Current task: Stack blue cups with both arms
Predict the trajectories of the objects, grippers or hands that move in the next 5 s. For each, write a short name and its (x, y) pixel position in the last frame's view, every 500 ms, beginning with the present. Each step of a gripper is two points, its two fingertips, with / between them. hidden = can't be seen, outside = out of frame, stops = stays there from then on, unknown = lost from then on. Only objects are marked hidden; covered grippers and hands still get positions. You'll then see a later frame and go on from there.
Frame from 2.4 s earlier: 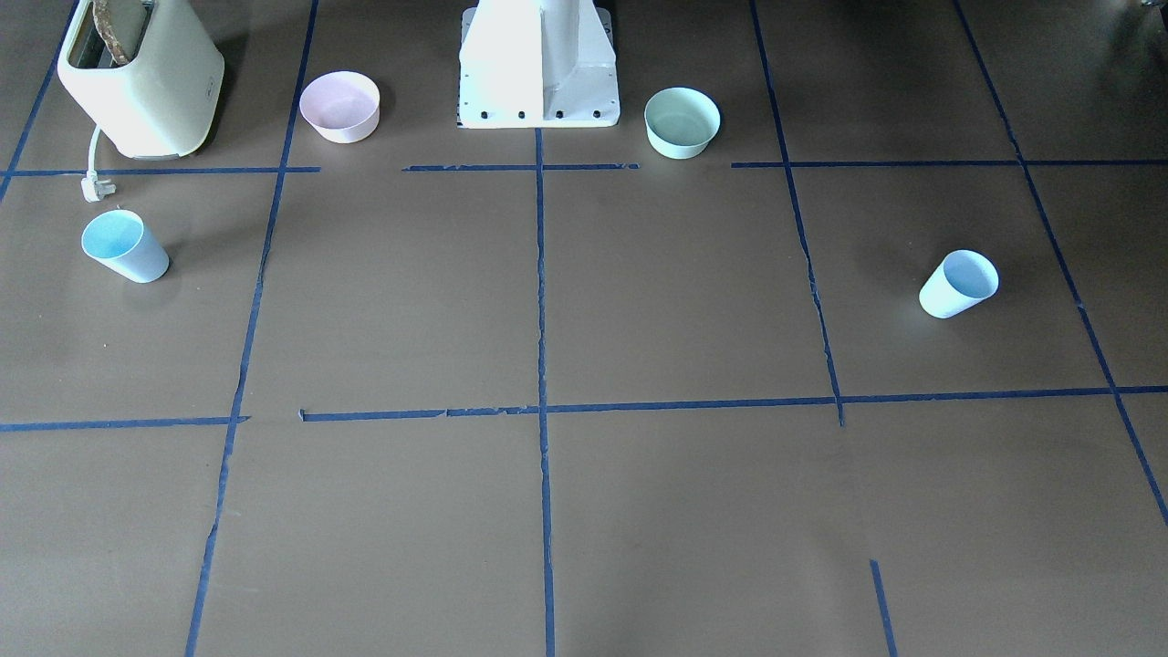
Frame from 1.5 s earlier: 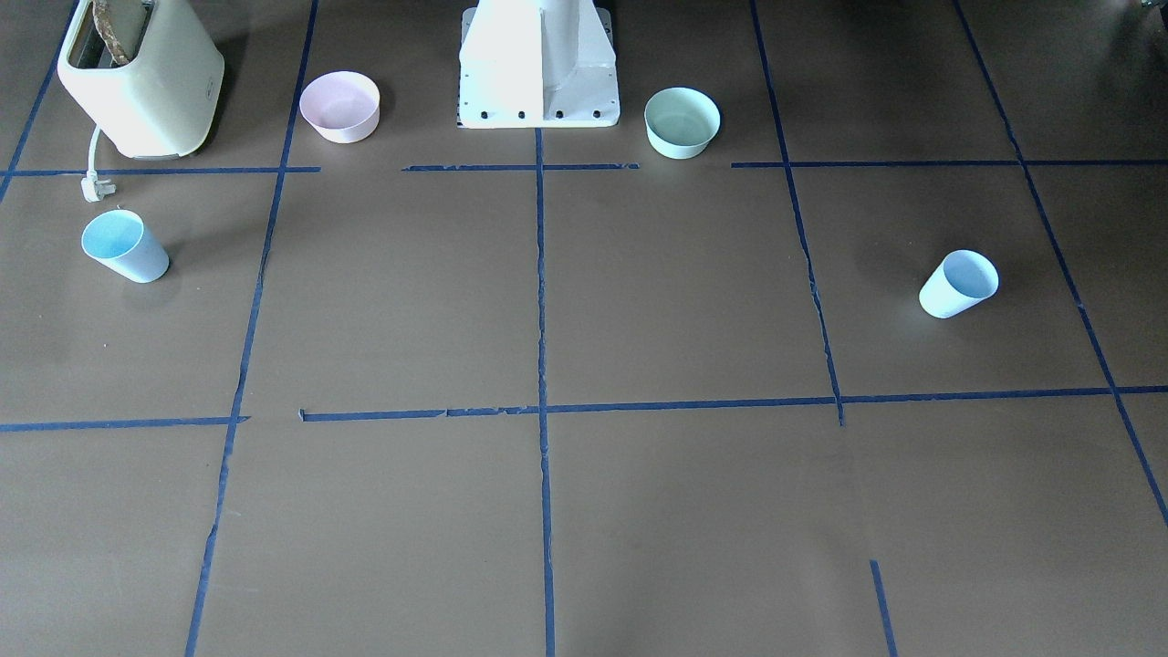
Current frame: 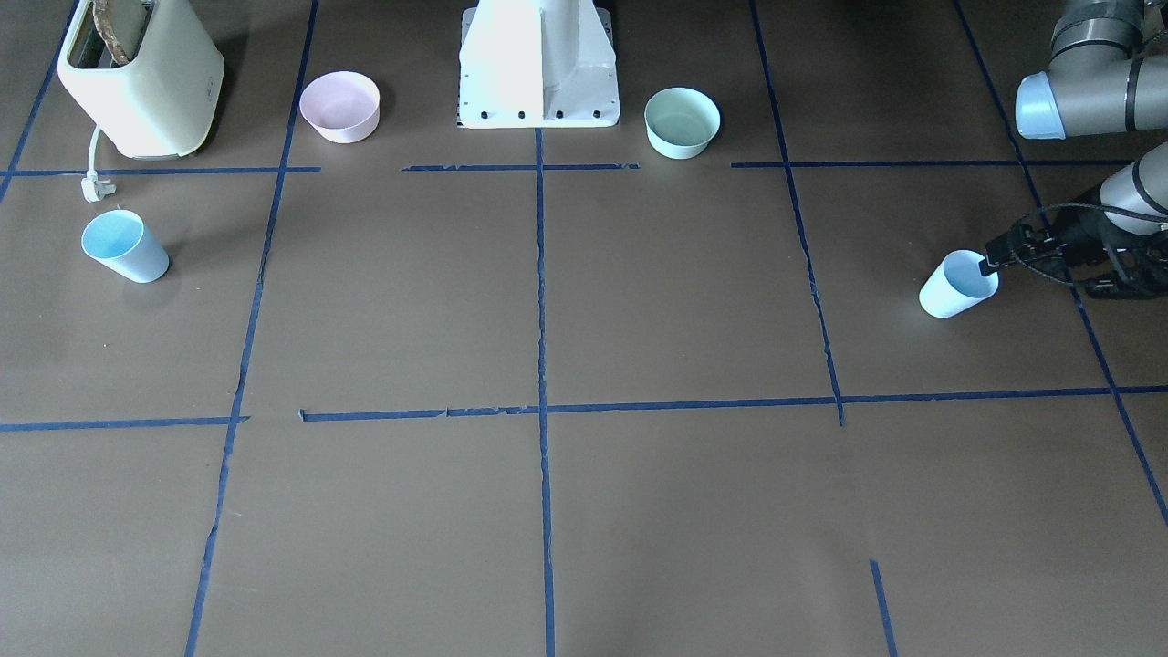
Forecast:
light blue cup: (958, 285) (933, 286) (908, 288) (790, 282) (644, 273) (533, 267) stops
robot's left gripper: (1038, 273)/(980, 271) (1013, 282)/(971, 280) (950, 291)/(948, 291) (722, 262)/(721, 262) (581, 245)/(579, 245) (558, 263)/(556, 263) (562, 266)/(556, 266) (587, 261)/(544, 264) (630, 257)/(565, 261) (640, 258)/(575, 263) (644, 254)/(579, 257)
robot's right gripper: outside outside outside outside outside outside outside outside (36, 255)/outside (98, 241)/(38, 259) (128, 239)/(72, 257)

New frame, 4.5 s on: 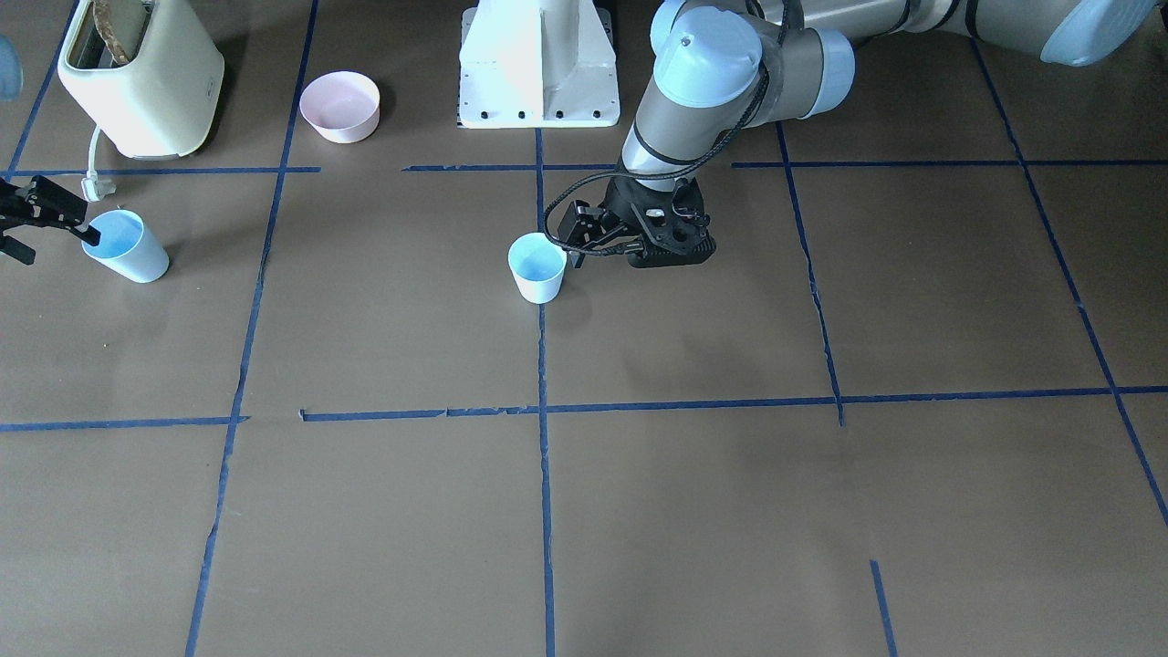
light blue cup: (124, 246) (124, 246) (193, 244) (271, 242) (358, 238) (449, 233) (530, 230) (534, 250) (537, 261) stops
robot's left gripper: (639, 258)/(575, 263) (644, 254)/(579, 258) (649, 250)/(584, 253) (658, 244)/(593, 246) (726, 234)/(660, 235) (740, 234)/(675, 236) (739, 233)/(674, 235) (739, 233)/(673, 235) (752, 240)/(687, 243) (888, 266)/(821, 259) (1108, 295)/(1030, 280)
robot's right gripper: (96, 241)/(36, 259) (127, 239)/(71, 257) (121, 249)/(99, 255) (195, 251)/(193, 252) (435, 233)/(433, 233) (501, 222)/(499, 222) (511, 230)/(509, 230) (516, 233)/(509, 233) (524, 232)/(467, 232) (304, 251)/(235, 255) (19, 297)/outside

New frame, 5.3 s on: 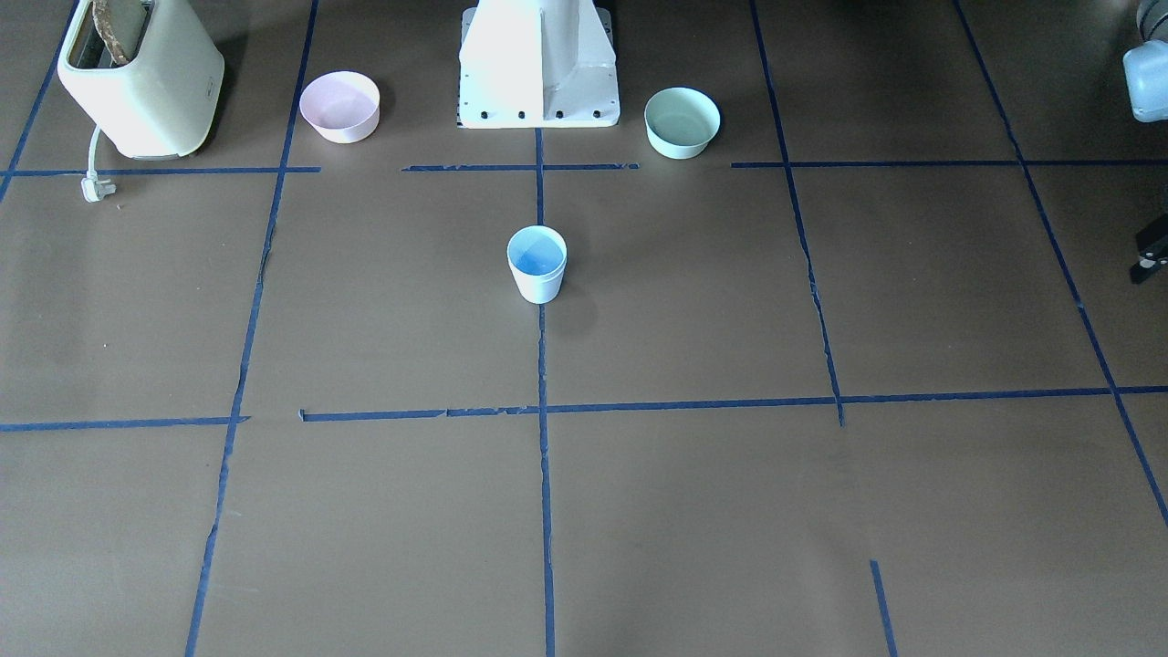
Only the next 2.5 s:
robot's left gripper: outside/(1133, 281) outside/(1152, 272) outside outside stops

